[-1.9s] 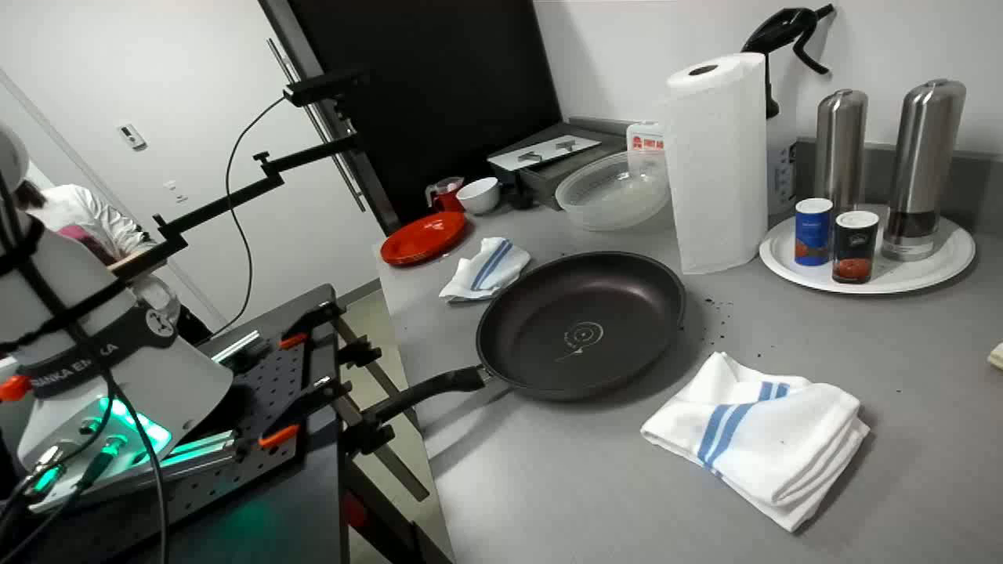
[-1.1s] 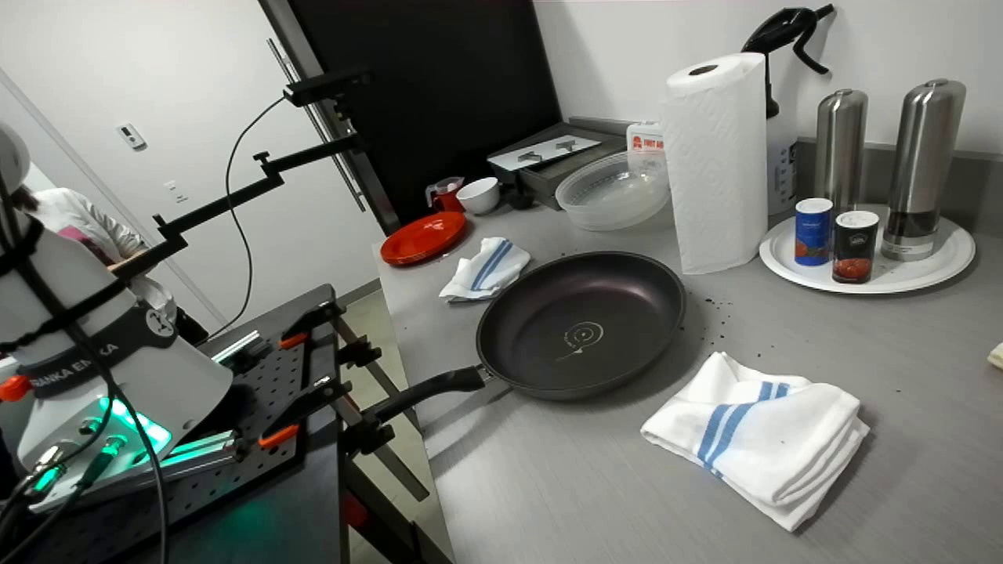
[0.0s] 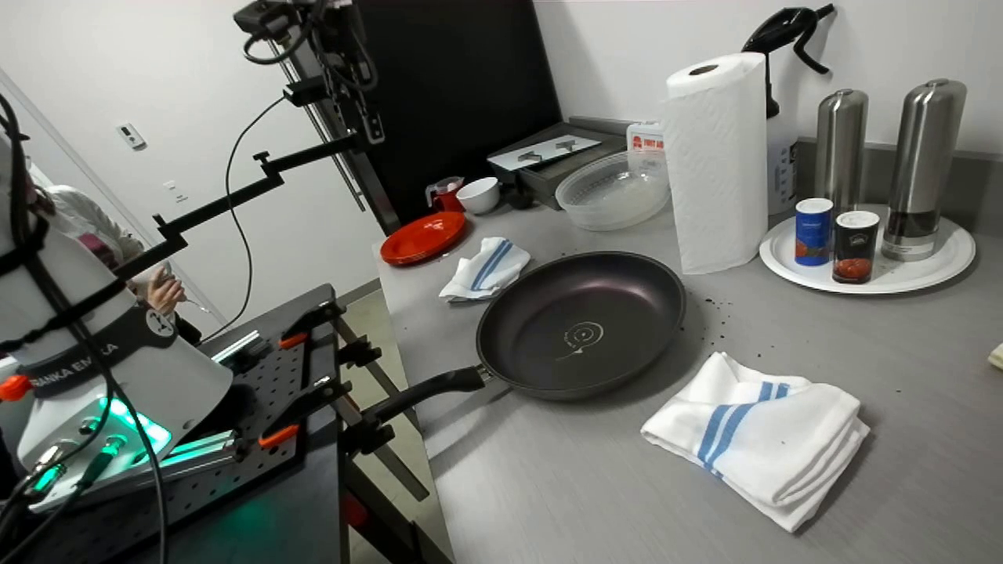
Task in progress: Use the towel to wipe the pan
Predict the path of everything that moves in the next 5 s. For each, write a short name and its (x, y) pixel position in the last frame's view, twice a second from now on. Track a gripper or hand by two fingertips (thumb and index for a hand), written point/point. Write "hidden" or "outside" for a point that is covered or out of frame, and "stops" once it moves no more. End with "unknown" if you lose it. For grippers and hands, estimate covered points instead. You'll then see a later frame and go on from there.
human hand: (163, 271)/(176, 280) (202, 276)/(215, 282) (229, 280)/(240, 287) (239, 298)/(252, 304) (199, 277)/(213, 282) (157, 273)/(171, 278) (162, 268)/(176, 274) (175, 267)/(189, 273) (185, 272)/(199, 276) (195, 278)/(208, 280) (199, 280)/(212, 282)
gripper: (381, 142)/(357, 130) (420, 182)/(395, 171) (454, 202)/(427, 194) (478, 226)/(451, 218) (485, 246)/(460, 235) (486, 246)/(461, 236) (484, 255)/(459, 243) (479, 257)/(456, 246) (486, 261)/(465, 252) (488, 273)/(468, 264) (488, 279)/(468, 270)

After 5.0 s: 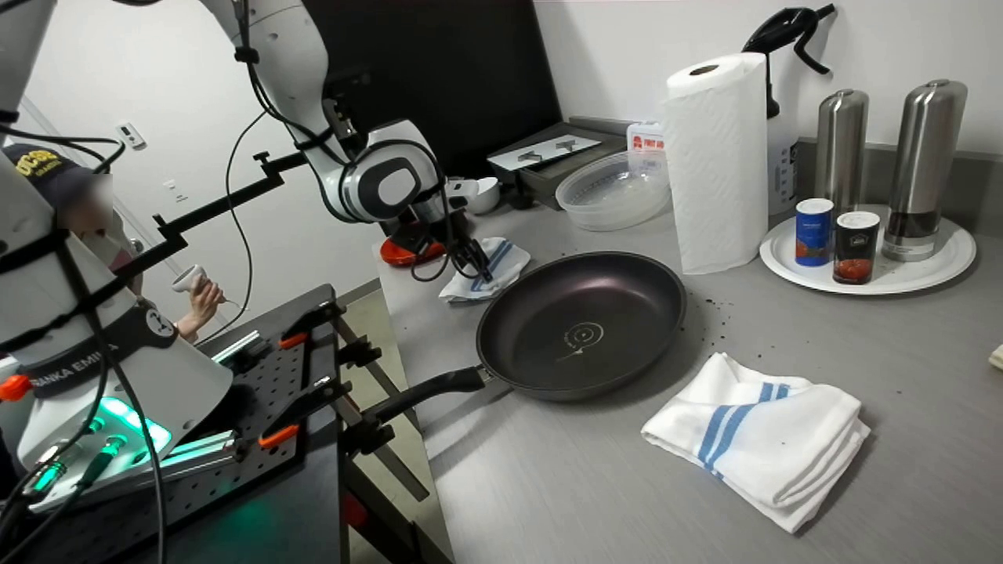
white towel with blue stripes: (486, 269) (486, 269) (487, 268) (492, 249) (498, 230) (507, 218) (501, 223) (494, 244) (510, 268) (525, 285) (539, 288)
gripper: (488, 279)/(468, 270) (489, 280)/(478, 275) (488, 276)/(485, 275) (489, 263)/(486, 261) (498, 235)/(495, 233) (508, 224)/(505, 222) (499, 230)/(496, 226) (493, 256)/(490, 251) (506, 280)/(503, 274) (522, 288)/(520, 282) (543, 294)/(542, 288)

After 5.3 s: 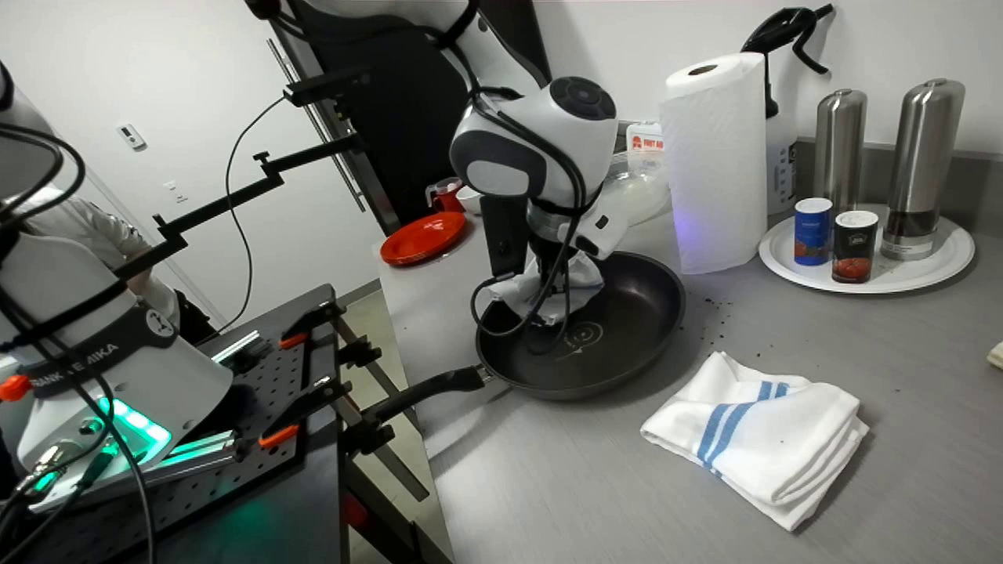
white towel with blue stripes: (547, 290) (540, 288) (548, 298) (558, 308) (570, 316) (603, 316) (635, 316) (653, 252) (582, 201) (535, 208) (492, 223)
gripper: (545, 297)/(544, 290) (535, 297)/(534, 291) (536, 305)/(535, 299) (546, 316)/(544, 310) (573, 336)/(571, 331) (613, 370)/(610, 366) (647, 341)/(644, 338) (652, 261)/(649, 261) (584, 207)/(581, 205) (512, 203)/(509, 201) (487, 225)/(485, 223)

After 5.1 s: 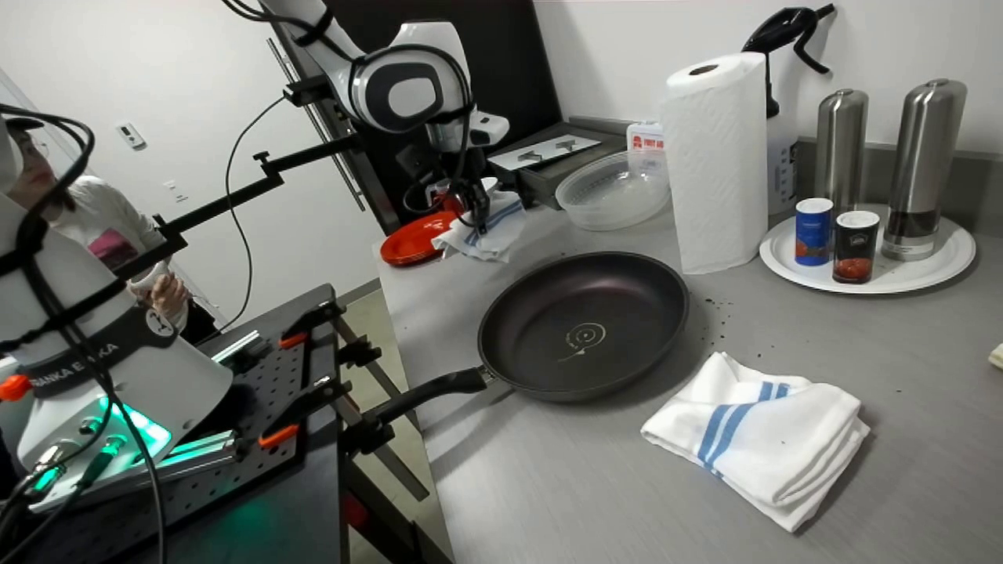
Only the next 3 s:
white towel with blue stripes: (481, 227) (481, 242) (481, 256) (481, 269) stops
human hand: (160, 276)/(172, 277) (151, 271)/(165, 274) (143, 266)/(157, 271) (135, 262)/(150, 268) outside outside outside
gripper: (484, 234)/(481, 232) (483, 266)/(481, 263) (482, 272)/(477, 266) (490, 253)/(477, 240) (491, 251)/(475, 238) (489, 272)/(472, 256) (484, 246)/(465, 230)

